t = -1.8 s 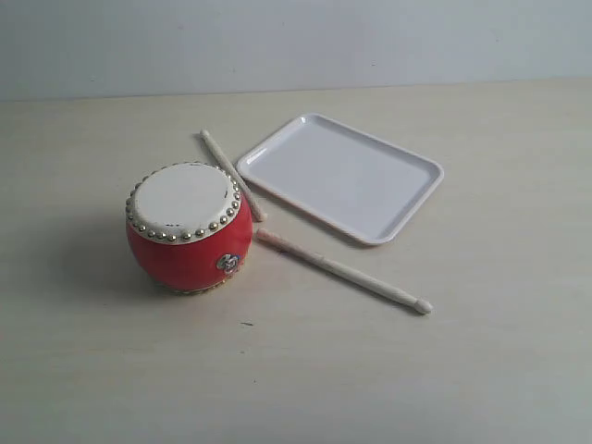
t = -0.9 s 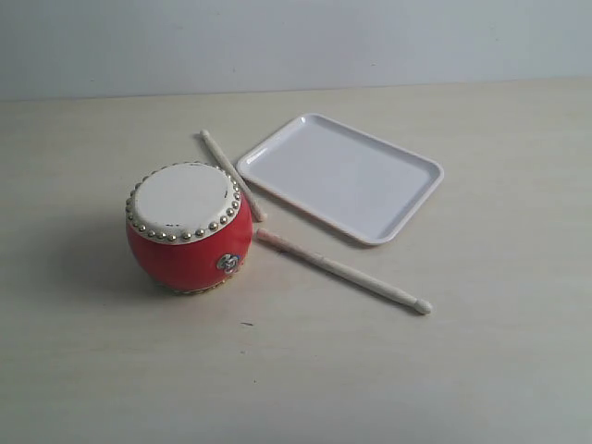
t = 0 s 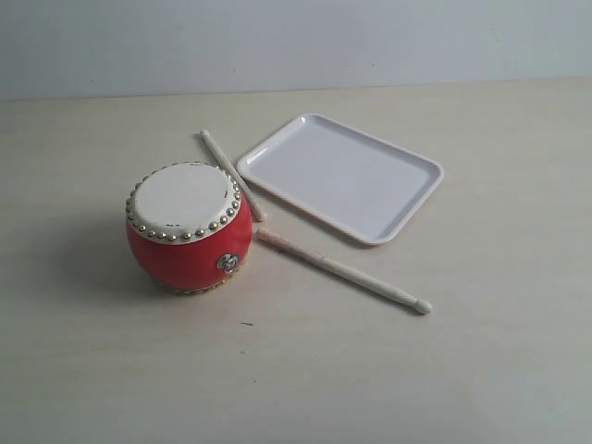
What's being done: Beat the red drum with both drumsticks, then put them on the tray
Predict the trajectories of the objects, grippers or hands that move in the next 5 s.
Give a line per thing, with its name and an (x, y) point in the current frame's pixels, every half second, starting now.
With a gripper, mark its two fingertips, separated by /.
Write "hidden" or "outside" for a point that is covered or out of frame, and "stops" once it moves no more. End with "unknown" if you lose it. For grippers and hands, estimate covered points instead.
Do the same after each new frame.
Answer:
robot's right gripper: outside outside outside outside outside outside (536, 52)/(537, 52) (407, 54)/(407, 54) (308, 108)/(309, 108) (323, 146)/(324, 146) (345, 167)/(345, 166)

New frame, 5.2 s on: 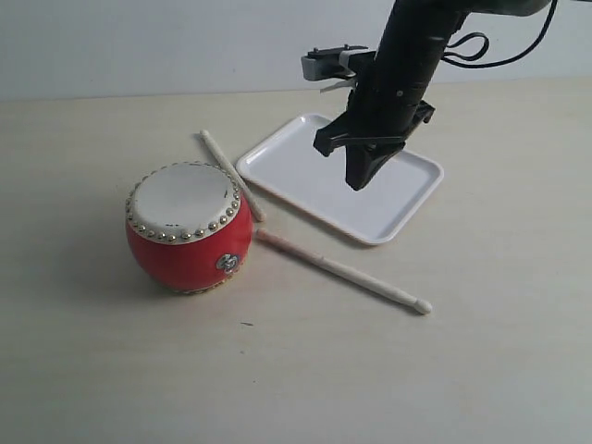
wooden drumstick: (343, 271) (343, 271) (343, 271) (343, 271) (343, 271) (343, 271) (343, 271) (357, 270) (371, 269) (435, 217) (363, 265)
robot's left gripper: outside outside outside outside outside outside outside outside outside (24, 223)/(52, 261) (51, 277)/(64, 363)
robot's right gripper: (353, 185)/(353, 185) (352, 234)/(370, 226) (365, 265)/(384, 247) (369, 274)/(384, 250) (366, 279)/(381, 255) (364, 282)/(378, 258) (365, 296)/(379, 272) (372, 300)/(378, 290) (401, 294)/(406, 283) (481, 233)/(482, 217) (422, 266)/(416, 247)

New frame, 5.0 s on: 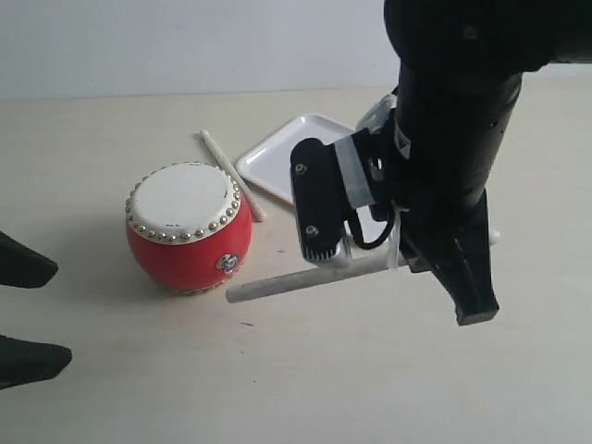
wooden drumstick: (363, 265) (314, 292) (239, 312) (205, 334) (193, 343) (179, 353) (178, 358) (179, 365) (143, 316) (102, 259) (56, 218)
robot's left gripper: (51, 277)/(64, 363) (90, 292)/(98, 381) (101, 309)/(105, 405) (96, 298)/(98, 394) (91, 326)/(88, 404) (95, 343)/(91, 416) (108, 355)/(108, 405) (104, 381)/(104, 410) (93, 378)/(99, 396) (70, 318)/(83, 330) (23, 289)/(41, 294)
robot's right gripper: (422, 266)/(416, 247) (370, 276)/(361, 255) (307, 306)/(302, 285) (282, 341)/(279, 318) (279, 346)/(275, 323) (266, 362)/(264, 338) (261, 369)/(259, 345) (259, 369)/(256, 343) (209, 345)/(212, 271) (174, 227)/(202, 160) (264, 118)/(315, 93)

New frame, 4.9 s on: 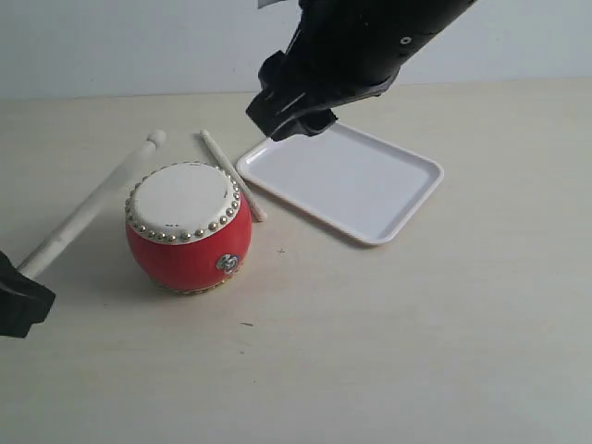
red drum: (189, 228) (189, 228) (189, 228) (189, 228) (186, 229) (184, 231) (184, 231) (176, 233) stops
wooden drumstick: (67, 232) (13, 162) (10, 169) (9, 174) (8, 175) (8, 175) stops
robot's left gripper: (31, 304)/(48, 310) outside outside outside outside outside outside outside outside stops
robot's right gripper: (266, 132)/(315, 94) (217, 120)/(264, 112) (214, 129)/(257, 123) (221, 160)/(262, 154) (224, 180)/(264, 173) (223, 188)/(258, 181) (228, 201)/(259, 195) (215, 196)/(248, 194) (229, 188)/(262, 186) (231, 194)/(264, 194) (231, 193)/(264, 196)

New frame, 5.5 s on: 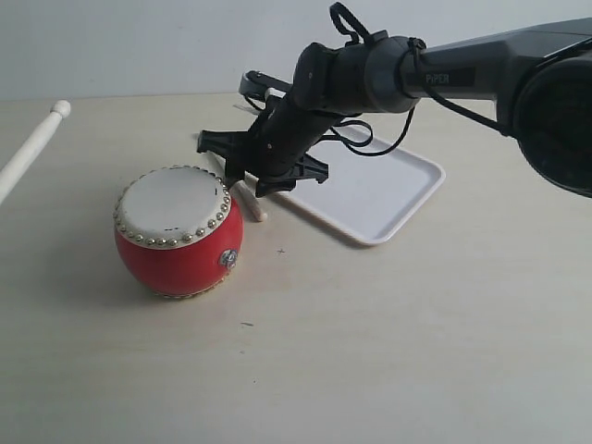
red drum: (179, 232) (179, 232) (179, 232) (171, 237) stops
white tray: (342, 179) (342, 179) (342, 179) (342, 179) (342, 179) (342, 179) (345, 178) (355, 174) stops
wooden drumstick: (7, 179) (7, 179) (7, 179) (7, 179) (7, 179) (7, 179) (7, 181) (7, 181) (18, 212) (31, 237) (41, 258)
wooden drumstick: (233, 176) (232, 177) (232, 177) (232, 177) (232, 177) (232, 177) (240, 173) (252, 173) (256, 105) (293, 123) (325, 232)
robot's left gripper: outside outside outside outside outside outside outside outside outside (2, 296)/(21, 300) outside/(6, 327)
robot's right gripper: (224, 186)/(257, 194) (222, 184)/(256, 191) (231, 193)/(265, 195) (221, 200)/(256, 202) (243, 192)/(275, 186) (235, 200)/(268, 197) (258, 204)/(275, 201) (259, 201)/(271, 199) (262, 124)/(276, 121) (329, 92)/(344, 86) (382, 271)/(395, 261)

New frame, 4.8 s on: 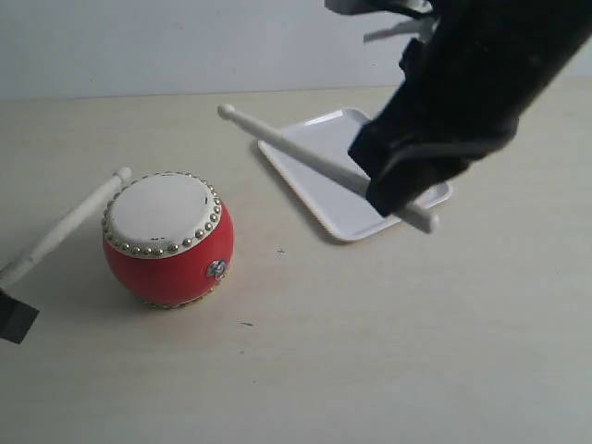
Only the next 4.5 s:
wooden drumstick: (39, 251) (40, 261) (37, 257) (33, 254) (41, 269) (65, 311) (42, 225) (57, 264) (73, 291) (22, 196)
wooden drumstick: (328, 169) (313, 261) (290, 256) (266, 251) (252, 226) (253, 173) (241, 289) (228, 243) (225, 210) (234, 311)
robot's left gripper: outside/(9, 321) (10, 334)/(26, 343) outside/(12, 327) outside/(4, 366) outside (20, 393)/(37, 400) (9, 315)/(26, 320) (23, 340)/(39, 346) (50, 366)/(68, 370) (1, 313)/(19, 319)
robot's right gripper: (376, 202)/(390, 194) (329, 294)/(343, 286) (301, 269)/(316, 264) (287, 290)/(301, 284) (295, 344)/(309, 338) (280, 259)/(297, 255) (270, 354)/(285, 348) (253, 335)/(269, 329) (246, 301)/(263, 296) (250, 392)/(265, 388)

